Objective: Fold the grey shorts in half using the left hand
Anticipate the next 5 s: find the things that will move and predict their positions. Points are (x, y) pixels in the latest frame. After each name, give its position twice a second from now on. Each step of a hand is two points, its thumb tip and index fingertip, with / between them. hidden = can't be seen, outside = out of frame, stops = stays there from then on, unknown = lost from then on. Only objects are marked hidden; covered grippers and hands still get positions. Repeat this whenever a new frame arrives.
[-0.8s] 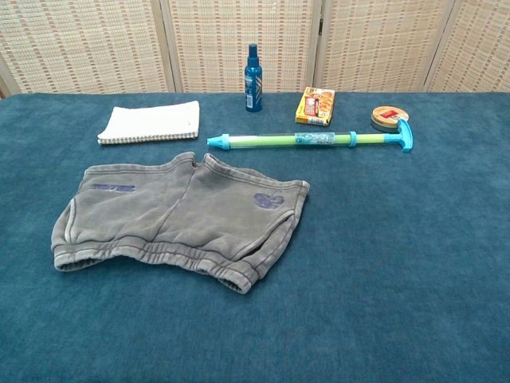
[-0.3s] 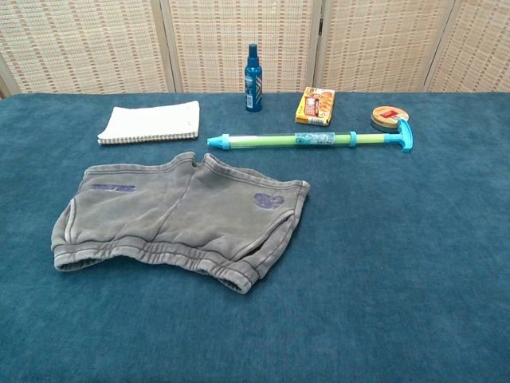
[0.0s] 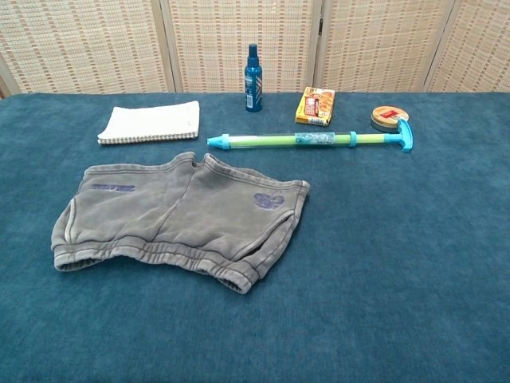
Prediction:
grey shorts: (183, 217) (183, 217) (183, 217) (183, 217) (184, 217) (184, 217) (185, 216) (190, 214) (208, 212) (224, 214) (230, 217)
silver five-fingered robot hand: outside (0, 177)/(14, 132) (27, 204)/(57, 163) (50, 220)/(85, 183) (70, 221)/(102, 186) (83, 215)/(104, 189) (91, 210)/(101, 192) (112, 196)/(122, 181) (163, 177)/(174, 162) (217, 193)/(231, 177) (247, 215)/(273, 189)

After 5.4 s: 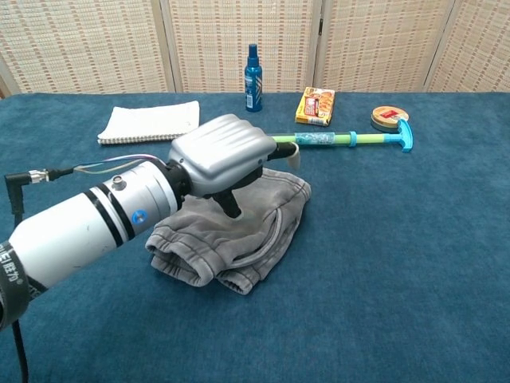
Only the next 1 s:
silver five-fingered robot hand: (252, 215)/(296, 168) (178, 180)/(207, 120) (43, 183)/(66, 117)

